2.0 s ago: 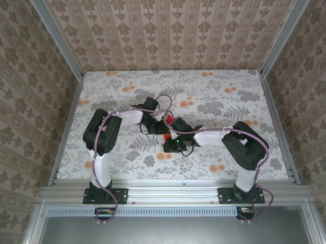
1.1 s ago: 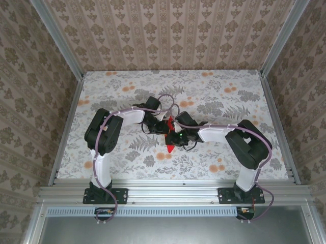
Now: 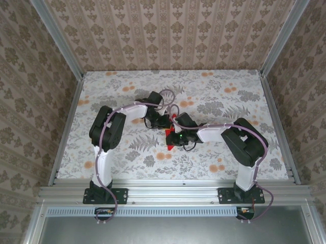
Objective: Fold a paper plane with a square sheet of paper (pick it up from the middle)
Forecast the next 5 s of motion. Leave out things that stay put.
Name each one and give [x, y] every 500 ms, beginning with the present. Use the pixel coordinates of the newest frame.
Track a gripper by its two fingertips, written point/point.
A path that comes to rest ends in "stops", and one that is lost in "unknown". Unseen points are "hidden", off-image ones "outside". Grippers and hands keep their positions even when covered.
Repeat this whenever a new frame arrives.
robot's left gripper: [169, 129]/[169, 128] [170, 117]/[170, 117] [165, 113]/[167, 113] [159, 130]/[161, 130] [162, 137]/[164, 137] [168, 142]/[170, 142] [170, 144]/[172, 144] stops
robot's right gripper: [167, 144]/[169, 144] [167, 144]/[169, 144] [166, 145]/[168, 145] [166, 145]/[168, 146] [167, 130]/[170, 131] [165, 128]/[167, 129] [165, 130]/[168, 131] [167, 128]/[170, 130] [170, 124]/[173, 125] [174, 116]/[176, 118] [178, 113]/[182, 115]

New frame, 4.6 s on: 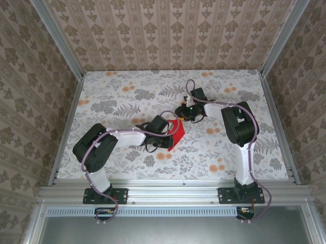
red folded paper: [176, 133] [176, 134] [175, 135] [175, 133] [173, 129] [172, 124] [170, 118] [169, 109] [168, 109] [167, 111] [156, 103]
robot's left gripper: [170, 145]/[171, 145] [171, 145]/[172, 145] [171, 141]/[173, 141] [168, 140]/[169, 140] [166, 139]/[168, 139] [160, 137]/[166, 137] [156, 136]/[164, 133] [162, 129]/[166, 126] [163, 126]/[164, 125] [163, 126]/[163, 126] [150, 121]/[150, 121]
robot's right gripper: [174, 116]/[177, 117] [179, 113]/[183, 115] [175, 124]/[180, 126] [171, 126]/[176, 128] [168, 129]/[171, 130] [168, 125]/[168, 125] [166, 111]/[166, 112] [166, 105]/[166, 105] [166, 105]/[166, 106] [166, 103]/[168, 106] [179, 103]/[183, 107]

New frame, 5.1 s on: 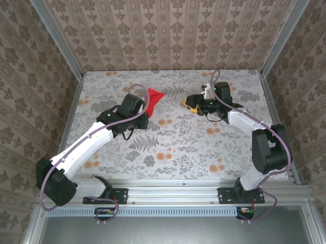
red folded paper: [152, 101] [166, 117] [177, 127] [181, 129] [182, 131] [183, 136] [183, 139] [183, 141] [185, 140] [187, 141] [188, 142]
robot's left gripper: [145, 120]/[145, 120] [153, 127]/[153, 127] [167, 139]/[167, 139] [173, 145]/[174, 147] [176, 148]/[177, 152] [181, 150]/[184, 157] [180, 141]/[185, 146] [171, 140]/[173, 141] [179, 149]/[179, 149] [182, 153]/[182, 153] [186, 154]/[186, 154]
robot's right gripper: [183, 103]/[187, 107] [194, 104]/[198, 109] [197, 106]/[202, 111] [195, 112]/[198, 117] [187, 122]/[190, 125] [187, 131]/[190, 133] [188, 132]/[191, 134] [186, 131]/[189, 133] [186, 129]/[189, 131] [189, 134]/[192, 135] [191, 140]/[192, 141]

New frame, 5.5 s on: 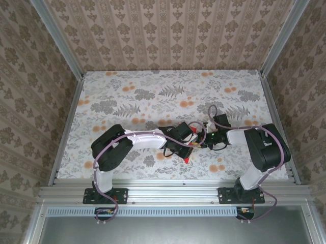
red folded paper: [188, 142] [187, 142] [187, 142] [188, 142] [188, 142] [187, 141] [187, 141] [186, 141] [185, 141] [183, 140] [182, 141]
robot's left gripper: [187, 154]/[188, 154] [185, 148]/[185, 148] [184, 148]/[184, 149] [184, 149]/[184, 149] [184, 149]/[184, 149] [180, 138]/[182, 139] [177, 143]/[179, 143] [174, 144]/[177, 143] [174, 142]/[177, 142] [176, 142]/[176, 142] [172, 142]/[172, 142]
robot's right gripper: [190, 142]/[191, 143] [190, 143]/[191, 144] [190, 142]/[191, 144] [188, 146]/[189, 147] [188, 148]/[189, 148] [189, 148]/[190, 149] [189, 149]/[190, 149] [189, 149]/[190, 149] [189, 149]/[190, 149] [189, 149]/[190, 149] [186, 147]/[186, 147]

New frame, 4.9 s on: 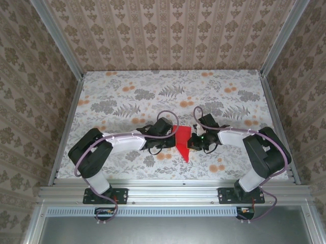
robot's left gripper: [173, 142]/[173, 142] [169, 143]/[169, 143] [172, 142]/[172, 142] [177, 140]/[177, 140] [178, 139]/[178, 139] [172, 145]/[176, 145] [167, 146]/[173, 146] [167, 148]/[172, 148] [170, 148]/[172, 148] [175, 147]/[175, 147] [178, 147]/[178, 147]

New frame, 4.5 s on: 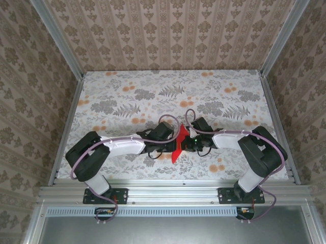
robot's left gripper: [174, 147]/[174, 147] [178, 147]/[178, 147] [179, 148]/[179, 148] [179, 149]/[180, 149] [179, 149]/[180, 149] [180, 150]/[181, 150] [179, 150]/[182, 150] [178, 149]/[182, 151] [175, 148]/[180, 150] [169, 152]/[171, 153] [168, 147]/[170, 148]
robot's right gripper: [181, 148]/[181, 149] [181, 149]/[182, 149] [182, 149]/[183, 149] [184, 148]/[184, 148] [183, 139]/[187, 142] [184, 139]/[188, 143] [186, 142]/[187, 143] [187, 143]/[188, 143] stops

